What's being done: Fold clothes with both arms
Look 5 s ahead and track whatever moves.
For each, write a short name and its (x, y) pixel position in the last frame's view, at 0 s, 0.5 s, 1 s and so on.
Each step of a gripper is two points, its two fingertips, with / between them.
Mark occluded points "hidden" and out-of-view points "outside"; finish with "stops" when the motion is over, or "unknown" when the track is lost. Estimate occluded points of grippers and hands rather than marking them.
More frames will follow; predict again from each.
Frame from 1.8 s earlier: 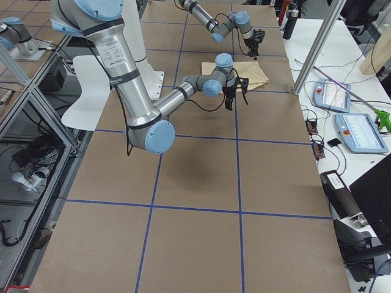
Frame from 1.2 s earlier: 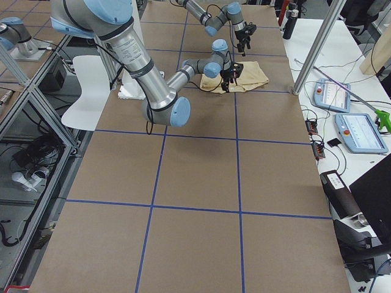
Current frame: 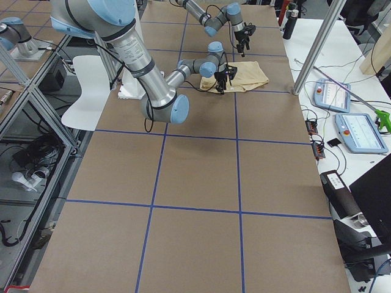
pale yellow shirt: (234, 77) (234, 77) (234, 77) (234, 77) (234, 77) (234, 77) (234, 77) (231, 79) (225, 84) (221, 88) (218, 89)
robot's right gripper: (224, 90)/(222, 94) (224, 90)/(222, 94) (222, 91)/(220, 94) (219, 90)/(218, 93) (218, 91)/(217, 92) (217, 92)/(216, 94) (217, 92)/(216, 93) (216, 92)/(216, 92) (208, 95)/(208, 95) (196, 95)/(196, 95) (202, 91)/(201, 96)

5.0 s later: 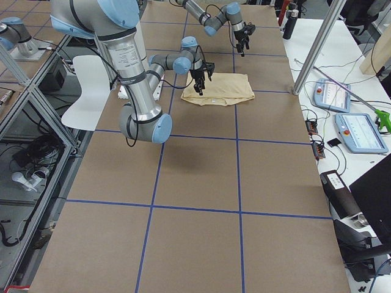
robot's left gripper: (248, 50)/(243, 57) (247, 50)/(243, 57) (247, 50)/(243, 57) (247, 50)/(242, 57) (247, 50)/(242, 57) (247, 50)/(242, 57) (247, 50)/(242, 57) (240, 53)/(237, 58) (218, 61)/(215, 65) (201, 68)/(199, 72) (194, 70)/(193, 74)
robot's right gripper: (203, 90)/(201, 95) (203, 88)/(200, 96) (197, 90)/(195, 98) (195, 95)/(195, 102) (194, 103)/(194, 110) (194, 102)/(194, 110) (212, 96)/(211, 105) (217, 96)/(216, 106) (208, 90)/(205, 100) (202, 88)/(199, 98) (202, 88)/(199, 98)

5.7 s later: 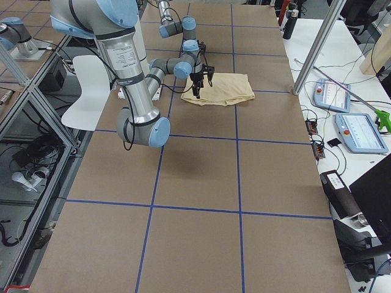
robot's right gripper: (202, 88)/(198, 98) (202, 88)/(198, 98) (202, 89)/(198, 99) (202, 89)/(198, 99) (201, 89)/(198, 99) (198, 90)/(195, 100) (193, 95)/(188, 104) (190, 98)/(186, 105) (189, 98)/(186, 104) (189, 99)/(187, 103) (188, 100)/(188, 101)

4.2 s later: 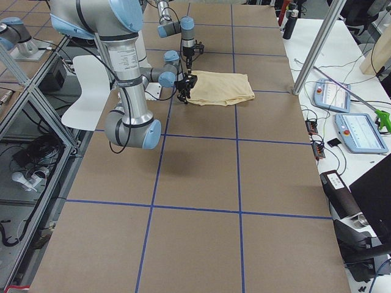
pale yellow shirt: (218, 89) (218, 89) (218, 88) (214, 88) (210, 87) (206, 86) (210, 86) (213, 86) (216, 86) (218, 87) (219, 87)
robot's left gripper: (190, 73)/(190, 74) (190, 73)/(190, 74) (190, 73)/(190, 74) (187, 70)/(187, 70) (178, 57)/(178, 57) (188, 62)/(188, 63) (205, 61)/(205, 61) (214, 65)/(214, 65) (220, 65)/(220, 65) (224, 68)/(224, 69) (224, 68)/(224, 69)
robot's right gripper: (189, 99)/(187, 103) (188, 99)/(187, 102) (188, 100)/(188, 100) (188, 95)/(188, 96) (177, 82)/(177, 82) (190, 88)/(190, 88) (207, 86)/(207, 86) (218, 85)/(218, 85) (226, 87)/(226, 88) (229, 90)/(229, 90) (232, 88)/(231, 88)

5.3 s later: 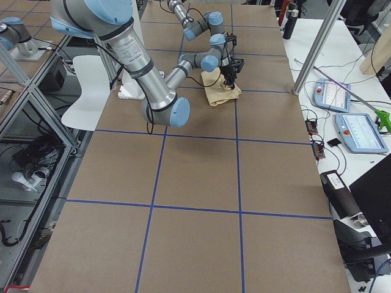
robot's left gripper: (226, 67)/(226, 68) (230, 60)/(229, 65) (235, 50)/(231, 56) (236, 48)/(232, 55) (236, 48)/(232, 55) (236, 48)/(231, 54) (236, 48)/(231, 54) (236, 44)/(231, 50) (239, 28)/(233, 34) (234, 20)/(229, 26) (233, 11)/(229, 16)
robot's right gripper: (233, 88)/(233, 89) (239, 80)/(235, 88) (226, 77)/(221, 86) (218, 83)/(217, 91) (226, 85)/(226, 93) (241, 84)/(242, 92) (247, 79)/(248, 88) (244, 90)/(245, 99) (238, 120)/(242, 131) (227, 161)/(232, 177) (216, 180)/(220, 200)

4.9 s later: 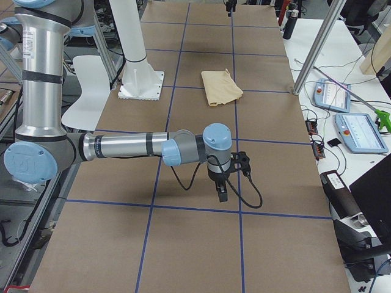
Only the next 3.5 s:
robot's left gripper: (233, 13)/(229, 18) outside/(229, 5) outside outside stops
robot's right gripper: (218, 179)/(222, 199) (211, 184)/(214, 204) (210, 183)/(213, 204) (209, 174)/(211, 195) stops

